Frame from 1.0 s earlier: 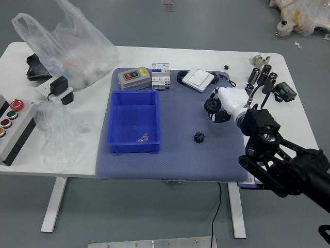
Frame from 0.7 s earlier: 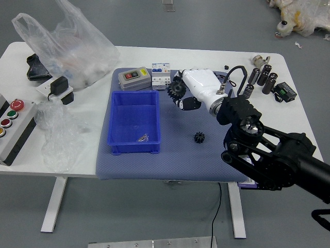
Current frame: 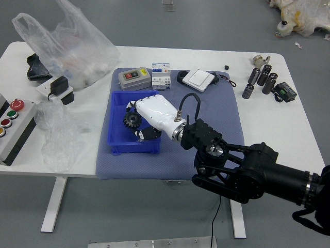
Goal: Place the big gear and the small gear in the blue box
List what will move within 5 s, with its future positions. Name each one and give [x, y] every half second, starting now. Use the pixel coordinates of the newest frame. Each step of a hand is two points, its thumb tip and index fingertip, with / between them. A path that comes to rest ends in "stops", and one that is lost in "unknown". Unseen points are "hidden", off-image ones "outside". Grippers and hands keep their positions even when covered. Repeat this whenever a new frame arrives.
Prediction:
big black gear: [132, 120] [143, 127] stops
small black gear: hidden hidden [199, 137] [199, 137] [199, 137] [200, 134] [187, 111] [151, 111] [140, 117] [142, 115] [143, 118]
white five-fingered robot hand: [135, 132]/[127, 110] [146, 128]/[138, 109] [182, 115]/[183, 86] [194, 137]/[197, 112] [195, 146]/[197, 126] [198, 142]/[198, 128] [186, 119]/[186, 106] [151, 120]/[148, 106] [141, 125]/[136, 110] [146, 114]/[140, 96] [153, 95]/[150, 72]

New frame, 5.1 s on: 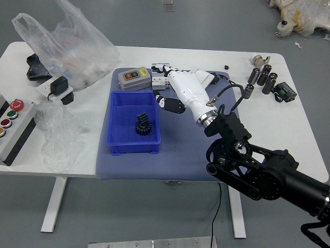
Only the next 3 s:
white five-fingered robot hand: [154, 91]/[152, 68] [214, 85]/[219, 63] [236, 91]/[242, 79] [251, 90]/[258, 71] [255, 88]/[263, 69] [257, 87]/[264, 68] [257, 87]/[265, 68]

